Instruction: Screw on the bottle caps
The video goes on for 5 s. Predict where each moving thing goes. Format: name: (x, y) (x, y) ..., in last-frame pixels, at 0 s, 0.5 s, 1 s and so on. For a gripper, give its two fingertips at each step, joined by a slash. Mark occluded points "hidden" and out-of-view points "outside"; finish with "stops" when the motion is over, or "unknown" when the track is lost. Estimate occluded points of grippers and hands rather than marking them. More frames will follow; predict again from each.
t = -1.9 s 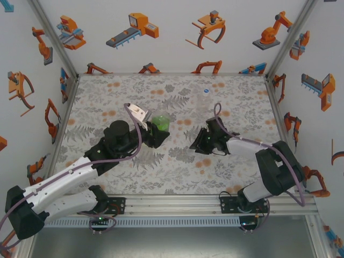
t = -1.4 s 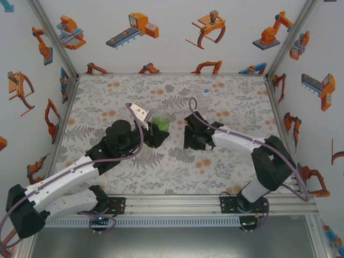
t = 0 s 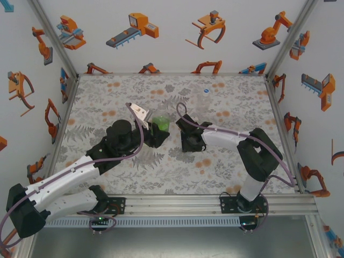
green-label clear bottle: (161, 122) (162, 123) (164, 124) (169, 130) (171, 138) (171, 145) (171, 148) (171, 149) (171, 149) (171, 149) (170, 146)
robot's left gripper: (160, 120)/(168, 126) (162, 121)/(170, 126) (163, 122)/(171, 128) (168, 123)/(174, 133) (173, 138)/(175, 150) (174, 145)/(174, 157) (173, 146)/(174, 159) (173, 146)/(173, 159) (174, 147)/(174, 159) (174, 147)/(174, 160) (173, 144)/(174, 156)
robot's right gripper: (185, 143)/(192, 143) (185, 143)/(192, 143) (186, 134)/(192, 134) (188, 125)/(194, 121) (188, 133)/(191, 124) (186, 146)/(187, 136) (185, 148)/(185, 139) (183, 149)/(183, 140) (183, 149)/(183, 140) (182, 149)/(182, 140) (180, 142)/(182, 134)

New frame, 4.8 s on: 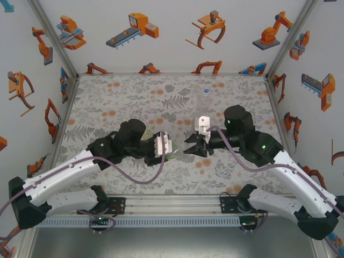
green-label clear bottle: (170, 148) (168, 143) (167, 139) (168, 140) (170, 145) (171, 146) (171, 147) (171, 147) (170, 142) (171, 141) (174, 143)
robot's left gripper: (173, 146)/(174, 158) (173, 139)/(175, 151) (171, 135)/(174, 146) (176, 133)/(178, 146) (176, 140)/(177, 152) (176, 143)/(177, 156) (177, 144)/(177, 156) (177, 144)/(177, 156) (177, 138)/(178, 150) (178, 137)/(180, 149) (180, 139)/(181, 152)
robot's right gripper: (181, 147)/(181, 138) (182, 129)/(187, 127) (185, 123)/(190, 127) (186, 115)/(195, 115) (185, 142)/(188, 128) (186, 149)/(186, 137) (184, 147)/(185, 136) (184, 145)/(185, 137) (188, 128)/(193, 128) (192, 121)/(199, 127) (190, 130)/(198, 120)

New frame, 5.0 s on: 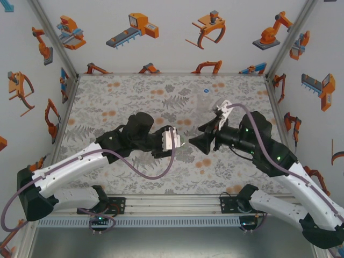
green-label clear bottle: (174, 143) (174, 145) (175, 145) (174, 144) (174, 141) (174, 139) (180, 128) (185, 108) (186, 103) stops
robot's left gripper: (180, 139)/(181, 152) (180, 143)/(180, 155) (180, 142)/(180, 155) (179, 141)/(179, 154) (176, 139)/(178, 150) (176, 134)/(179, 149) (163, 118)/(173, 135) (141, 122)/(154, 128) (143, 130)/(158, 131) (144, 132)/(158, 133) (144, 133)/(157, 134)
robot's right gripper: (190, 131)/(198, 121) (189, 149)/(190, 136) (187, 146)/(189, 135) (187, 137)/(190, 130) (192, 128)/(196, 131) (193, 126)/(196, 130) (191, 109)/(198, 111) (186, 88)/(192, 88) (184, 84)/(191, 83) (184, 84)/(190, 83) (184, 81)/(192, 80)

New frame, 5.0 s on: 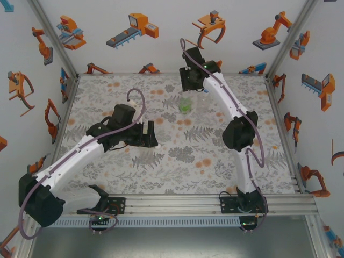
yellow-label clear bottle: (144, 139) (144, 139) hidden hidden hidden hidden (166, 129) (164, 136) (152, 135) (137, 138) (135, 138)
robot's left gripper: (144, 133)/(157, 134) (142, 134)/(157, 135) (140, 139)/(155, 139) (142, 141)/(154, 140) (141, 137)/(152, 137) (142, 124)/(153, 125) (161, 128)/(167, 139) (160, 132)/(164, 146) (146, 131)/(152, 145) (134, 132)/(141, 147) (132, 133)/(139, 148)
robot's right gripper: (184, 81)/(192, 80) (192, 84)/(201, 83) (200, 96)/(209, 97) (201, 100)/(209, 100) (201, 99)/(210, 100) (198, 100)/(205, 101) (191, 100)/(197, 102) (188, 114)/(194, 116) (174, 131)/(180, 132) (157, 132)/(165, 131) (150, 135)/(157, 132)

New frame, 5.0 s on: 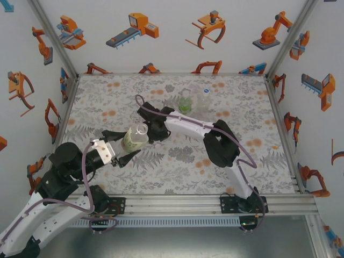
yellow-label clear bottle: (135, 138) (134, 138) (137, 137) (142, 132) (150, 117) (138, 110) stops
white bottle cap: (157, 146) (157, 146) (157, 147) (164, 150) (185, 159) stops
robot's left gripper: (132, 133)/(139, 148) (131, 133)/(139, 147) (133, 132)/(141, 146) (139, 128)/(146, 142) (144, 117)/(153, 127) (133, 112)/(144, 118) (134, 113)/(144, 118) stops
robot's right gripper: (150, 135)/(158, 132) (150, 140)/(157, 137) (151, 141)/(157, 139) (158, 142)/(164, 140) (181, 149)/(187, 148) (180, 150)/(187, 149) (180, 147)/(187, 147) (180, 149)/(187, 148) (181, 151)/(187, 151) (182, 148)/(185, 148) (186, 148)/(190, 151)

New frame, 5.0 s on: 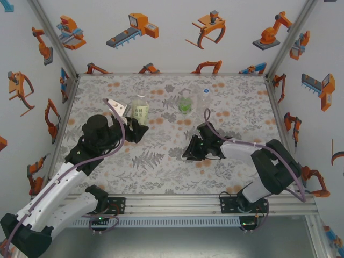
yellow-label clear bottle: (140, 111) (141, 111) (139, 111) (139, 111) (140, 111) (140, 111) (140, 111) (150, 119) (160, 131) (168, 141) (174, 149)
white bottle cap: (184, 157) (184, 157) (184, 157) (184, 157) (184, 157) (184, 158) (184, 159) hidden hidden hidden (192, 149)
robot's left gripper: (136, 113)/(146, 119) (137, 114)/(147, 119) (135, 113)/(145, 119) (135, 113)/(145, 119) (135, 113)/(145, 119) (135, 114)/(145, 119) (135, 114)/(145, 119) (146, 119)/(154, 128) (161, 135)/(163, 148) (167, 144)/(167, 159) (168, 144)/(168, 159)
robot's right gripper: (186, 148)/(190, 151) (185, 143)/(192, 144) (182, 146)/(190, 146) (179, 146)/(187, 146) (180, 149)/(187, 148) (180, 149)/(187, 148) (180, 149)/(186, 149) (180, 142)/(186, 142) (186, 126)/(192, 124) (192, 140)/(195, 132) (189, 149)/(190, 140)

